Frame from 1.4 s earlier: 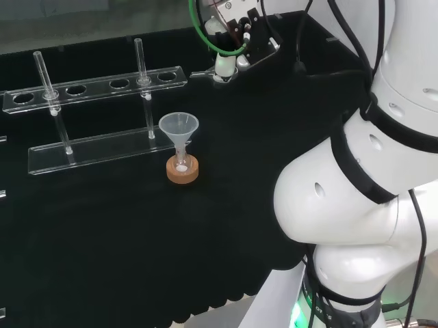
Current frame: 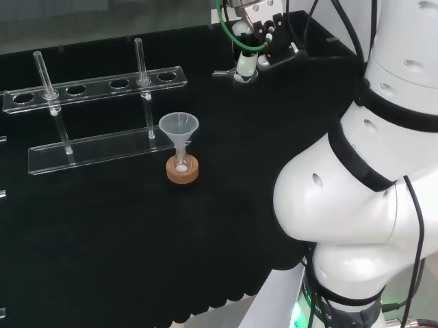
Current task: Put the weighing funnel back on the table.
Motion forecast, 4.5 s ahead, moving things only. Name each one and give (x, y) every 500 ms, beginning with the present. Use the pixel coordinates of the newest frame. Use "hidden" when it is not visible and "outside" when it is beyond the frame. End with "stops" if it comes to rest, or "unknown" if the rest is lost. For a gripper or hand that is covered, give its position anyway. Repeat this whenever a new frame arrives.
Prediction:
glass weighing funnel: (240, 74) (248, 88) (250, 98) (250, 107) (247, 115) (242, 122) (242, 122) (240, 122) (239, 124) (237, 125)
robot's hand: (247, 77) (254, 90) (257, 101) (257, 111) (253, 117) (249, 123) (248, 123) (246, 123) (244, 126) (238, 116)

